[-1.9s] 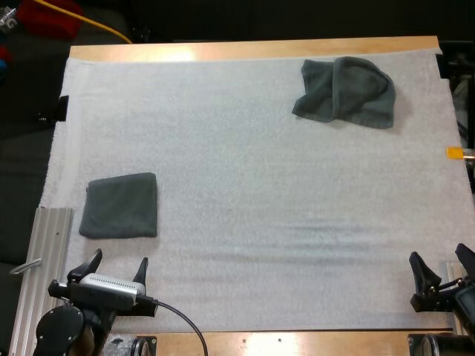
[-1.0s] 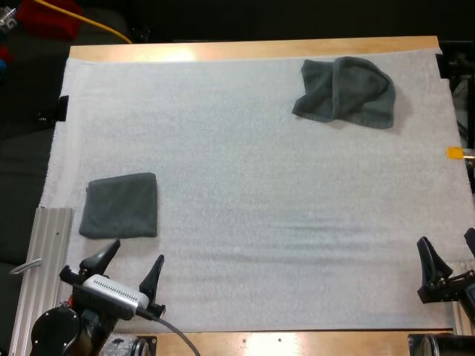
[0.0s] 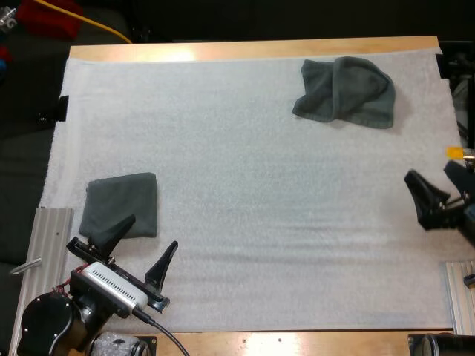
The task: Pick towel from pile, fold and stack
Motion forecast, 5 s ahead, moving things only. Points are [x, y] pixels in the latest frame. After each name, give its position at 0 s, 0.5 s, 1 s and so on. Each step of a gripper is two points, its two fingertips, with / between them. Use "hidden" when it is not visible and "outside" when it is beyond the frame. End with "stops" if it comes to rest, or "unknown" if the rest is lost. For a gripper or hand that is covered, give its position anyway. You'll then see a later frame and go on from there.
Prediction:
dark grey towel: [346, 93] [346, 93] [346, 93] [346, 93] [346, 93] [346, 93] [346, 93] [341, 100] [338, 88] [305, 121] [275, 172]
robot's right gripper: [409, 176]/[453, 158] [379, 126]/[422, 111] [346, 91]/[386, 77] [329, 71]/[367, 60] [328, 86]/[363, 77] [340, 97]/[371, 91] [342, 103]/[364, 99] [347, 107]/[349, 106] [351, 79]/[352, 79] [323, 117]/[325, 117] [290, 173]/[291, 172]

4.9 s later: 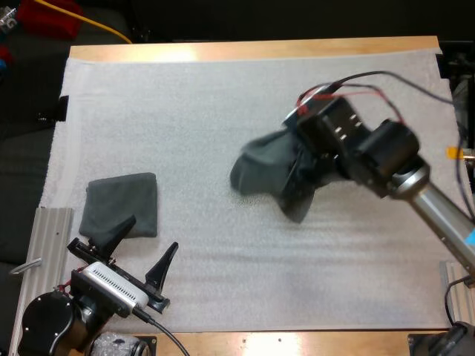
dark grey towel: [278, 171] [264, 176] [273, 216] stops
robot's left gripper: [135, 225]/[172, 247] [138, 232]/[174, 252] [138, 232]/[174, 252] [138, 232]/[174, 252] [138, 232]/[174, 253] [138, 232]/[174, 253] [138, 232]/[174, 253] [138, 232]/[174, 253] [138, 232]/[174, 253] [135, 233]/[168, 246] [155, 199]/[186, 208]
robot's right gripper: [294, 165]/[295, 163] [280, 170]/[281, 166] [280, 194]/[297, 153] [282, 190]/[303, 152] [307, 161]/[337, 138] [323, 178]/[352, 164] [314, 180]/[341, 170] [309, 188]/[335, 181] [310, 192]/[328, 187] [325, 196]/[329, 195] [329, 197]/[329, 197]

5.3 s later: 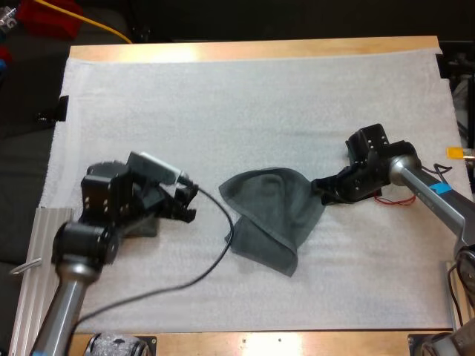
dark grey towel: [273, 216] [273, 216] [273, 216] [273, 216] [273, 216] [272, 197] [269, 168] [266, 182] [270, 239] [265, 244] [265, 230]
robot's left gripper: [168, 172]/[198, 180] [193, 163]/[218, 167] [208, 166]/[230, 167] [228, 185]/[248, 185] [228, 188]/[234, 188] [225, 156]/[226, 156] [205, 131]/[206, 131] [199, 166]/[200, 167] [185, 218]/[186, 219] [207, 206]/[208, 207] [206, 166]/[207, 167]
robot's right gripper: [329, 197]/[329, 197] [329, 197]/[329, 197] [329, 197]/[329, 197] [329, 197]/[329, 197] [329, 197]/[329, 197] [332, 177]/[332, 177] [343, 132]/[343, 132] [338, 159]/[339, 159] [352, 223]/[352, 223] [331, 213]/[332, 212] [328, 177]/[329, 177]

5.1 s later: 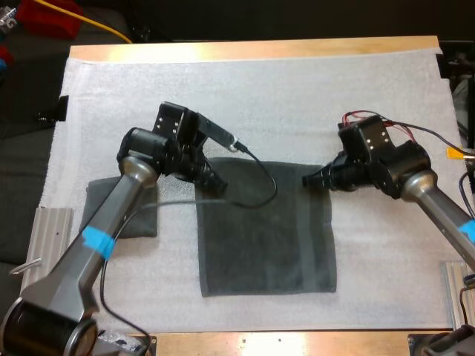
dark grey towel: [266, 227] [269, 207] stops
robot's left gripper: [206, 161]/[207, 161] [211, 146]/[212, 146] [200, 136]/[220, 143] [172, 123]/[206, 132] [169, 172]/[205, 179] [176, 251]/[210, 256] [183, 270]/[215, 270] [193, 267]/[223, 266] stops
robot's right gripper: [329, 172]/[330, 171] [333, 145]/[333, 145] [327, 135]/[335, 134] [325, 128]/[362, 120] [348, 163]/[387, 152] [369, 215]/[408, 202] [357, 249]/[390, 241] [334, 251]/[362, 251] [322, 255]/[348, 259] [325, 254]/[339, 257] [332, 254]/[334, 255]

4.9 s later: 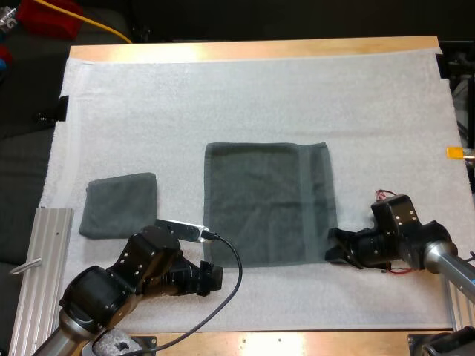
dark grey towel: [270, 205] [270, 205] [270, 205] [270, 205] [271, 209] [273, 218] [273, 231] [271, 214] [271, 203] [271, 198] [271, 196]
robot's left gripper: [193, 267]/[224, 267] [190, 266]/[219, 261] [204, 264]/[228, 252] [217, 265]/[239, 252] [227, 262]/[230, 260] [231, 281]/[231, 281] [230, 281]/[230, 281] [221, 226]/[222, 226] [226, 182]/[226, 182] [228, 174]/[228, 174] [228, 175]/[238, 161]
robot's right gripper: [332, 254]/[334, 255] [332, 251]/[334, 251] [331, 251]/[333, 251] [331, 251]/[333, 251] [331, 251]/[333, 251] [332, 266]/[334, 266] [329, 274]/[330, 274] [309, 230]/[311, 231] [321, 192]/[322, 194] [330, 185]/[331, 186] [321, 156]/[331, 166]

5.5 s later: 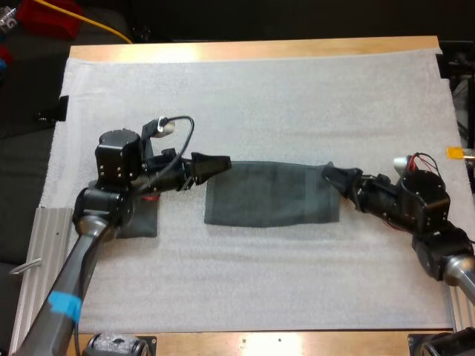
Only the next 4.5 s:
robot's left gripper: [217, 165]/[229, 156] [190, 204]/[211, 200] [183, 218]/[206, 216] [183, 218]/[206, 216] [183, 203]/[206, 202] stops
robot's right gripper: [327, 175]/[344, 178] [334, 200]/[357, 198] [345, 201]/[371, 197] [367, 195]/[390, 196] [361, 191]/[381, 194] [354, 194]/[371, 200] [325, 195]/[340, 201] [313, 196]/[328, 202] [313, 191]/[328, 195] [323, 206]/[343, 208]

